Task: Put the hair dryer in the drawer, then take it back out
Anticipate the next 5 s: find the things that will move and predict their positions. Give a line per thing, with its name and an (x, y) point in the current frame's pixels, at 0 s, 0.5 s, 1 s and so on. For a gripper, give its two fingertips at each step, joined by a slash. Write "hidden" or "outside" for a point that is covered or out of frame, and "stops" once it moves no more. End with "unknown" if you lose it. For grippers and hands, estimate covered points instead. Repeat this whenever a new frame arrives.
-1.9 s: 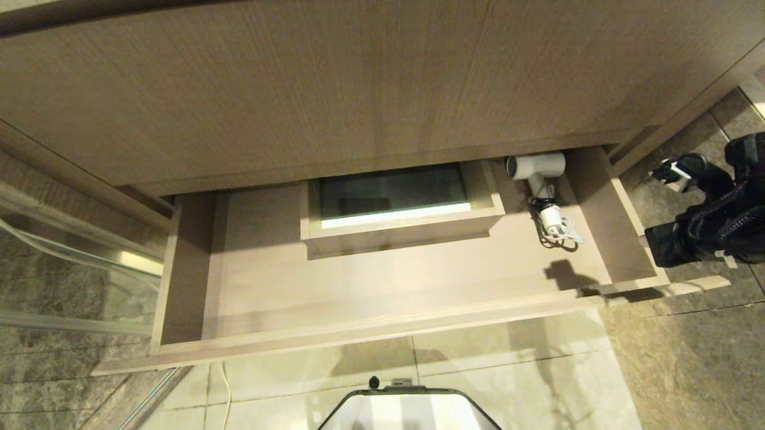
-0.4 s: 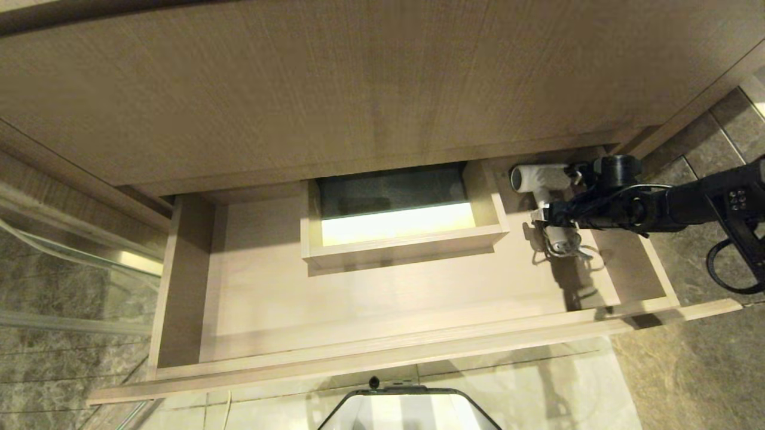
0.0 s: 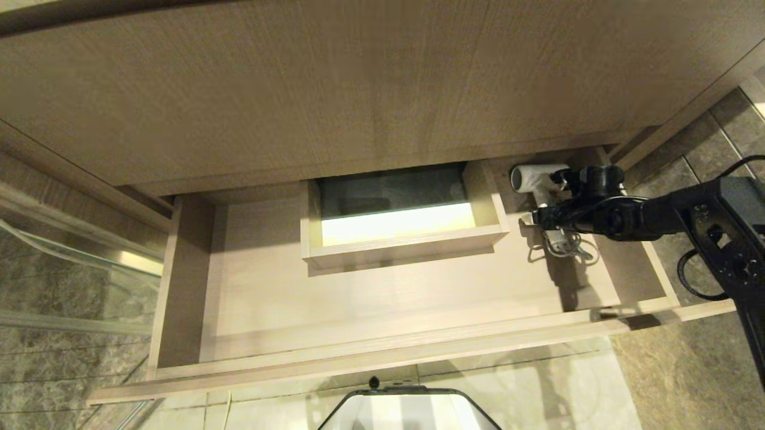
white hair dryer: (549, 202) (553, 200) (567, 190) (597, 208) (627, 226) (690, 198) (751, 155) hidden hidden hidden hidden
light wooden drawer: (404, 271) (404, 271) (404, 271) (404, 271) (404, 271) (404, 271) (404, 272) (404, 276) (404, 284) (402, 289) (395, 293)
robot's right gripper: (522, 217)/(560, 215) (536, 219)/(556, 217) (549, 203)/(570, 200) (568, 228)/(591, 224) (600, 262)/(627, 255) (658, 236)/(692, 227) outside outside stops

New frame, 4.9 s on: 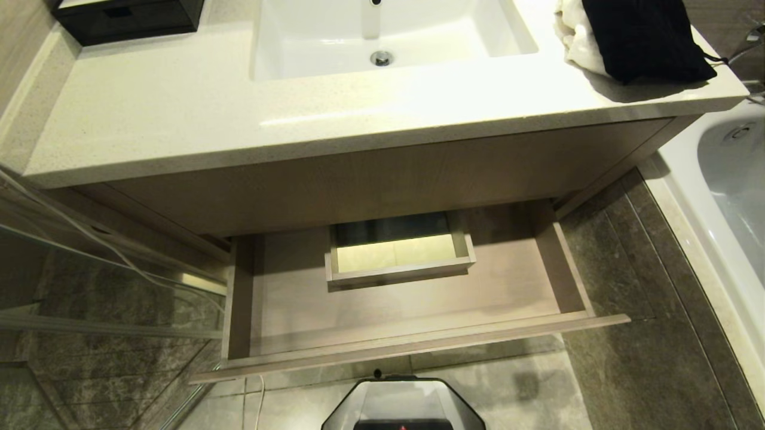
light wooden drawer: (403, 291) (375, 297) (347, 303) (348, 304) (406, 297) (465, 301) (518, 317) (528, 324) (534, 340) (537, 348) (537, 349)

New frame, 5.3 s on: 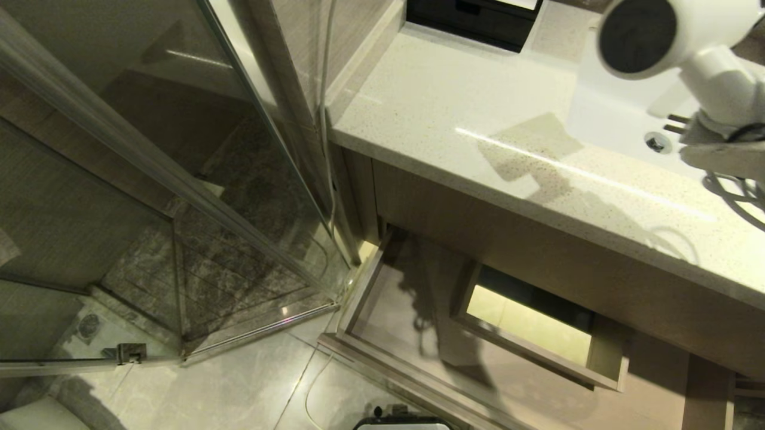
white hair dryer: (711, 74) (552, 85) (516, 98) (513, 99) (511, 94) (510, 93) (510, 93) (506, 82) (496, 55) (493, 37) (501, 24)
light wooden drawer: (537, 349) (537, 349) (537, 349) (537, 349) (537, 349) (537, 349) (537, 349) (534, 342) (529, 329) (527, 321) (530, 318)
robot's right gripper: (683, 138)/(718, 111) (525, 126)/(553, 104) (489, 133)/(515, 115) (490, 133)/(529, 107) (523, 111)/(582, 75) (632, 100)/(678, 75) outside outside stops

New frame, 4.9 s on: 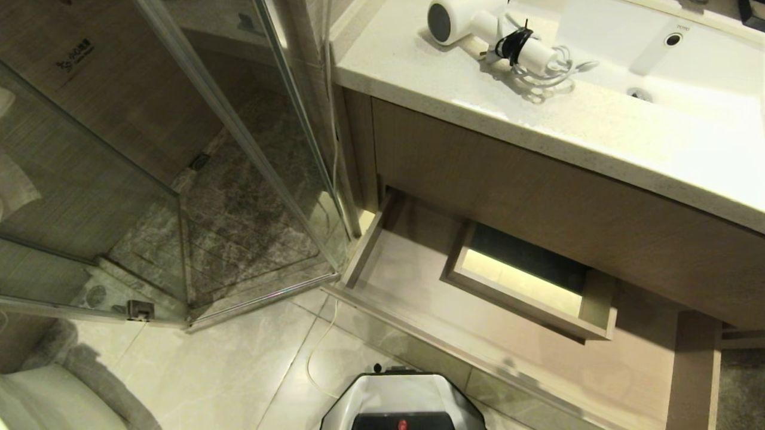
white hair dryer: (497, 27) (512, 15) (551, 6) hidden hidden hidden hidden hidden hidden hidden hidden
light wooden drawer: (528, 319) (533, 317) (540, 314) (551, 312) (560, 310) (567, 308) (571, 312) (571, 318) (571, 332) (577, 338) (583, 333)

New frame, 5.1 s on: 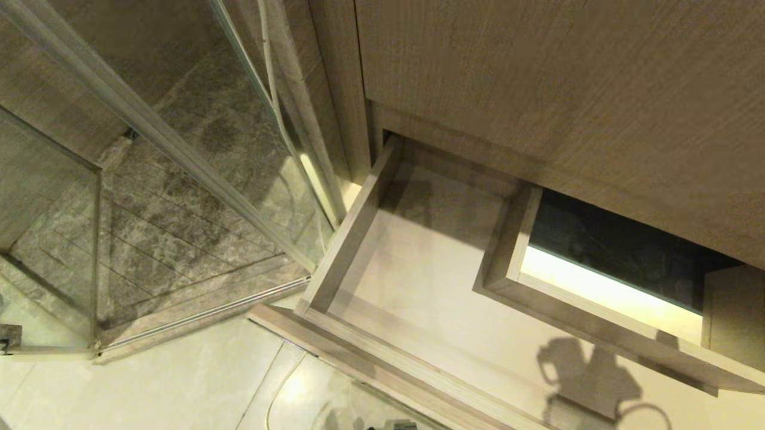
light wooden drawer: (583, 332) (564, 327) (544, 322) (452, 310) (400, 306) (397, 307) (397, 307) (396, 303) (393, 281) (382, 207) (380, 189)
robot's right gripper: outside outside outside outside outside outside outside outside (720, 335)/(722, 334) (690, 225)/(692, 224) (725, 293)/(727, 292)

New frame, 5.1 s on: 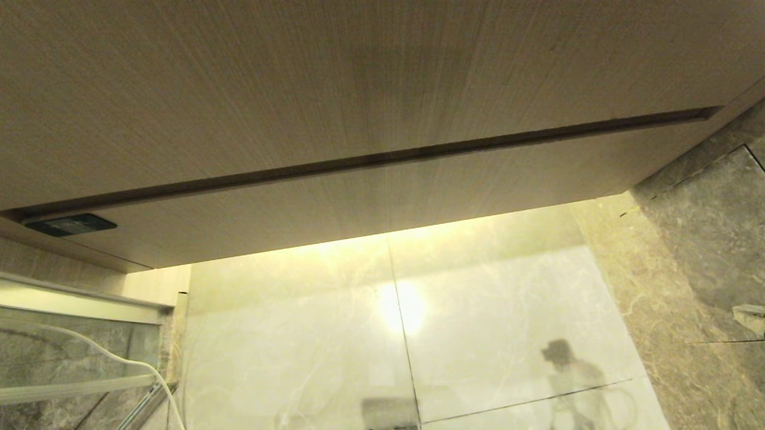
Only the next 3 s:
robot's right gripper: (735, 306)/(737, 305) (756, 374)/(758, 372) outside outside outside stops

